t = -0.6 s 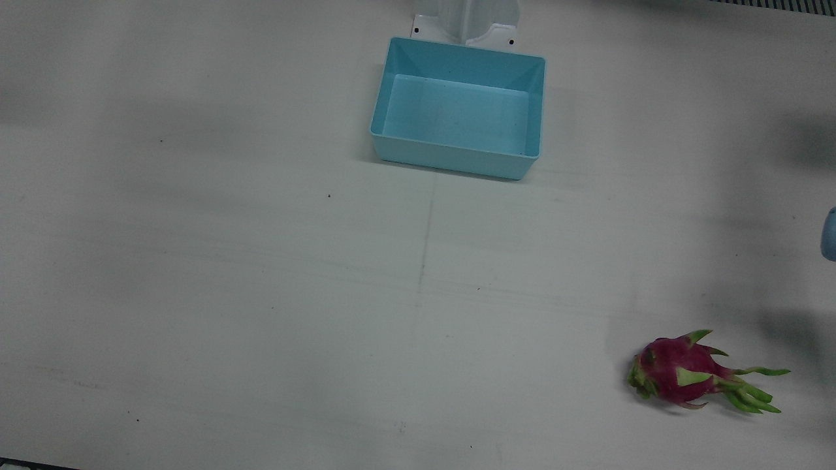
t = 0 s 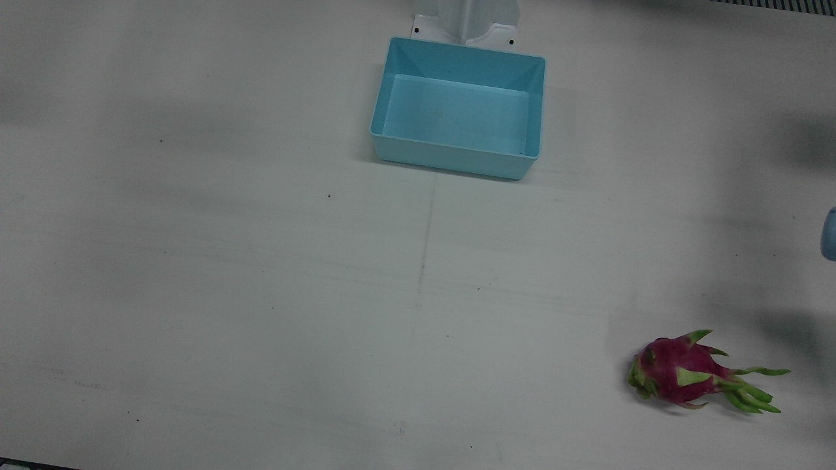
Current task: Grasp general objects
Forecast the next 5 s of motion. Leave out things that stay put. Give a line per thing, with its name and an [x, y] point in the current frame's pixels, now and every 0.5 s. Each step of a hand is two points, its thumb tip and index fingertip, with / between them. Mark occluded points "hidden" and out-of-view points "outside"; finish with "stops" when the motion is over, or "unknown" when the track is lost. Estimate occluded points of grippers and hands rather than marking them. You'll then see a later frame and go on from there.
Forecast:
white five-fingered robot hand: outside outside outside outside outside outside outside outside [678, 302]/[691, 433] [665, 297]/[680, 424] [653, 292]/[669, 415]

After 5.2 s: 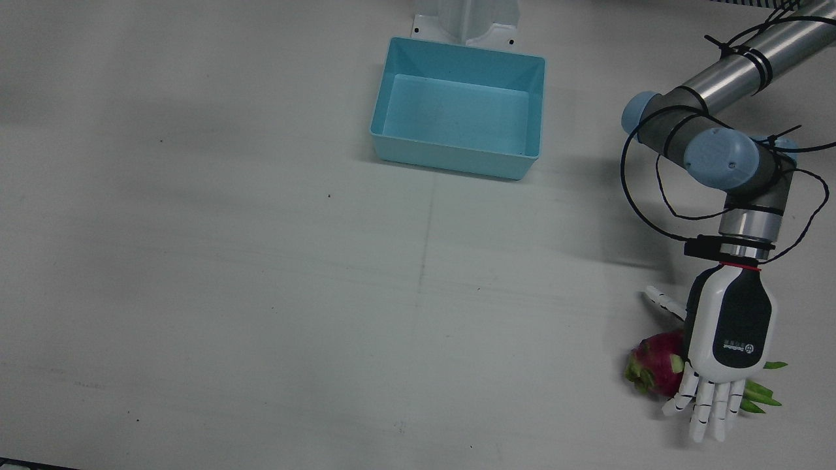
pink dragon fruit: [688, 368] [696, 362] [703, 357] [698, 345] [682, 328] [667, 311] [616, 248] [557, 174] [514, 114] [500, 82] [486, 49]
white five-fingered robot hand: [648, 290]/[665, 411] [646, 295]/[674, 402] [645, 299]/[683, 392] [639, 285]/[676, 381] [630, 254]/[656, 367] [621, 223]/[635, 354] [602, 165]/[580, 278] [580, 102]/[518, 189] [562, 53]/[473, 116] [553, 31]/[461, 78] [543, 9]/[450, 40]

